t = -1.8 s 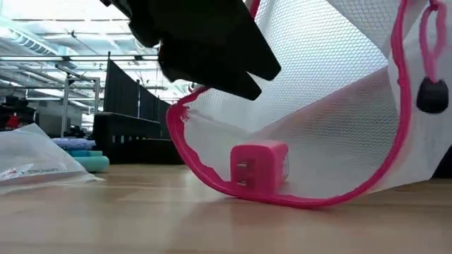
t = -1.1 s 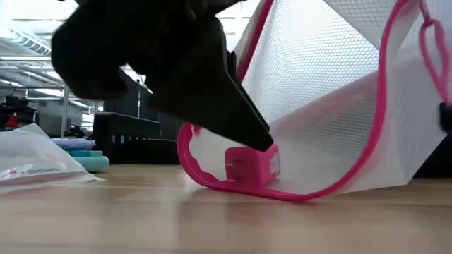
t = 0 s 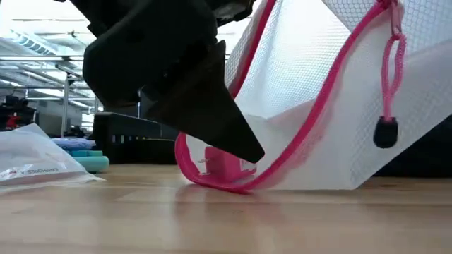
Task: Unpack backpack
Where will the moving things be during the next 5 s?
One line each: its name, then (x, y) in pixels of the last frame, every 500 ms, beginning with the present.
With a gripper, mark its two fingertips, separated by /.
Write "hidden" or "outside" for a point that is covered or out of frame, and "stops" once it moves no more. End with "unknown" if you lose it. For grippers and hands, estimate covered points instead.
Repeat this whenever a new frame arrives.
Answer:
pink wall charger: (229, 164) (224, 164) (214, 163) (219, 163) (228, 165) (235, 166) (243, 165) (247, 165) (230, 140) (131, 47) (57, 84)
white mesh pouch with pink zipper: (327, 81) (324, 80) (321, 79) (322, 81) (323, 82) (324, 82) (326, 83) (328, 83) (328, 86) (324, 96) (335, 97)
left gripper: (259, 160)/(237, 148) (253, 155)/(239, 142) (231, 156)/(235, 137) (236, 144)/(227, 135) (245, 152)/(227, 143) (239, 170)/(230, 155) (241, 176)/(235, 160) (250, 172)/(241, 158) (233, 143)/(222, 132) (129, 46)/(123, 34) (58, 90)/(63, 74)

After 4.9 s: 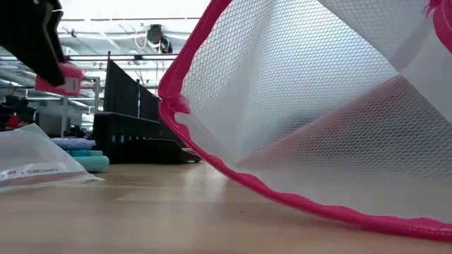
pink wall charger: (59, 79) (50, 104) (44, 119) (46, 120) (47, 126) (47, 135) stops
white mesh pouch with pink zipper: (335, 97) (335, 97) (335, 97) (334, 97) (334, 97) (333, 97) (329, 96) (326, 94) (328, 90) (328, 87) (323, 88)
left gripper: (59, 85)/(65, 68) (51, 110)/(56, 95) (46, 126)/(51, 111) (48, 128)/(53, 112) (48, 132)/(55, 118) (60, 121)/(64, 111) (104, 76)/(99, 68) (157, 66)/(154, 57) (199, 124)/(202, 116) (213, 139)/(218, 132) (183, 89)/(187, 85)

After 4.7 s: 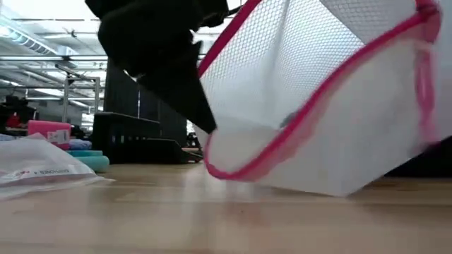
white mesh pouch with pink zipper: (327, 87) (320, 89) (315, 90) stops
translucent earphones packet: (37, 167) (37, 167) (37, 167) (37, 167) (37, 167) (37, 167) (37, 167) (37, 167) (40, 171) (44, 175) (46, 177)
left gripper: (211, 133)/(215, 127) (164, 60)/(168, 56) (118, 16)/(122, 14) (86, 72)/(94, 69) (88, 71)/(96, 68) (74, 75)/(82, 72) (58, 104)/(65, 100) (45, 117)/(53, 114) (47, 127)/(52, 121) (50, 138)/(51, 128) (56, 133)/(55, 121)

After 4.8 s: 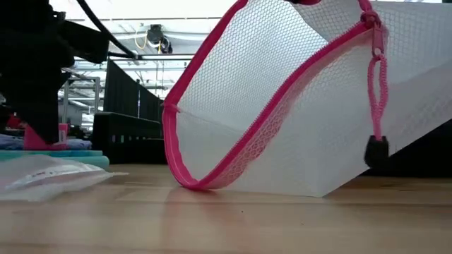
pink wall charger: (46, 136) (57, 112) (68, 88) (139, 30) (235, 79) (245, 123) (254, 167) (258, 167) stops
left gripper: (52, 144)/(51, 133) (63, 116)/(61, 104) (73, 88)/(71, 76) (148, 17)/(140, 6) (248, 71)/(222, 70) (221, 47)/(210, 43) (195, 23)/(198, 17) (47, 101)/(60, 91) (1, 153)/(0, 149) (6, 171)/(0, 170) (10, 179)/(0, 178)

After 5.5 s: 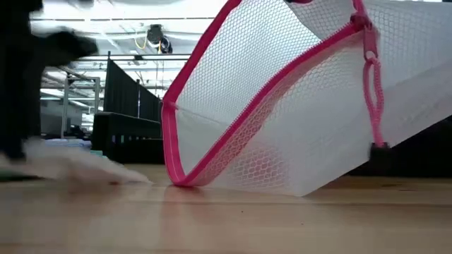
translucent earphones packet: (64, 165) (180, 65) (226, 99) (249, 133) (246, 141) (253, 141) (255, 142) (256, 143) (258, 143) (261, 143) (263, 143)
left gripper: (19, 160)/(11, 158) (151, 59)/(156, 54) (209, 68)/(215, 62) (242, 69)/(248, 64) (180, 56)/(196, 57) (209, 130)/(222, 118) (172, 125)/(182, 114) (116, 93)/(123, 87) (79, 69)/(83, 64) (65, 77)/(70, 74) (42, 106)/(48, 102)

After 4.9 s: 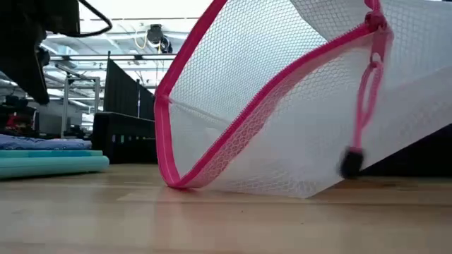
pink wall charger: (264, 168) (265, 168) (265, 168) (265, 168) (267, 169) (268, 170) (266, 171) (257, 174) stops
white mesh pouch with pink zipper: (307, 87) (307, 87) (307, 87) (307, 87) (308, 87) (308, 87) (308, 87) (307, 87) (305, 88) (300, 90) (298, 91)
translucent earphones packet: (263, 143) (263, 143) (263, 143) (264, 143) (264, 145) (265, 145) (263, 146) (257, 151) (254, 155) stops
purple patterned soft pack: (41, 143) (41, 143) (41, 143) (41, 143) (41, 140) (65, 58) (140, 50) (248, 67) (278, 132) (275, 141) (276, 145)
left gripper: (42, 104)/(48, 100) (36, 116)/(45, 112) (21, 141)/(39, 136) (23, 147)/(35, 143) (30, 144)/(36, 139) (67, 53)/(69, 51) (155, 41)/(145, 46) (271, 44)/(255, 56) (288, 59)/(265, 91) (101, 90)/(88, 97) outside

